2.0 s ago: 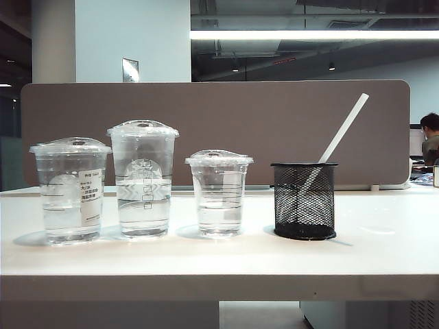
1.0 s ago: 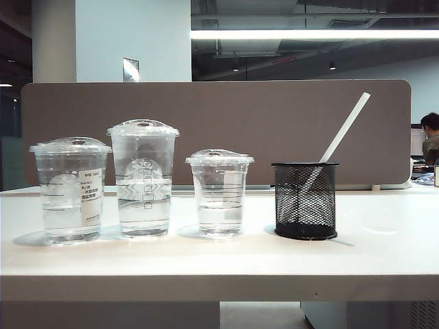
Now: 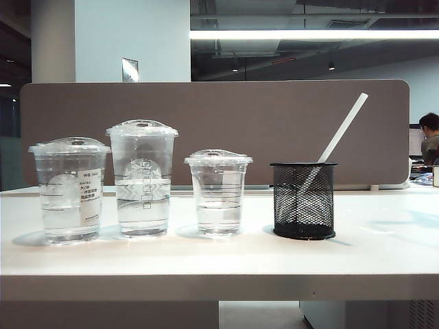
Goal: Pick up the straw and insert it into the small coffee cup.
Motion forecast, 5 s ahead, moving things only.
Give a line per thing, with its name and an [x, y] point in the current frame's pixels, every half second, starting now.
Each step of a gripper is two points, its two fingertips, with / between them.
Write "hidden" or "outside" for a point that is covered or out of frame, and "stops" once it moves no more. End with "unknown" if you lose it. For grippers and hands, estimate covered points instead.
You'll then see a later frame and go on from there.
white straw: [324, 158] [324, 158] [324, 158] [324, 158] [324, 158] [305, 159] [291, 54] [243, 74] [227, 74] [231, 80] [226, 81]
black mesh pen holder: [305, 201] [305, 201] [305, 201] [305, 201] [305, 201] [282, 201] stops
robot's right gripper: outside [424, 113]/[425, 113] outside [355, 164]/[373, 173] [328, 133]/[344, 141] [327, 122]/[329, 123] [299, 16]/[302, 16] [235, 17]/[237, 18] [230, 8]/[232, 9] [231, 36]/[234, 37] [226, 35]/[229, 36]

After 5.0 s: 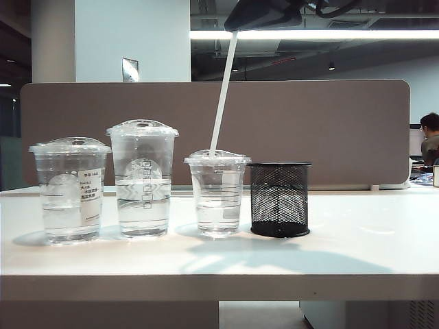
white straw: [226, 81] [216, 144] [215, 157] stops
robot's right gripper: [226, 35]/[229, 36] [209, 77]/[225, 80] outside outside outside [385, 122]/[386, 122] [405, 185]/[407, 184] stops

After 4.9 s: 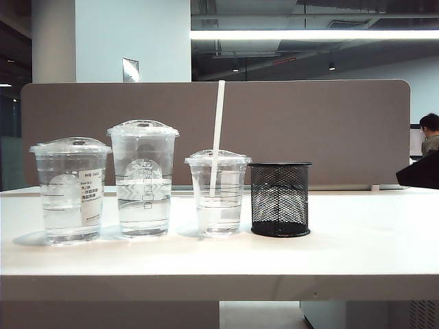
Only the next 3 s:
robot's right gripper: [405, 183]/[407, 183] [405, 183]/[407, 183] [405, 183]/[407, 183] [417, 149]/[419, 149] outside outside outside

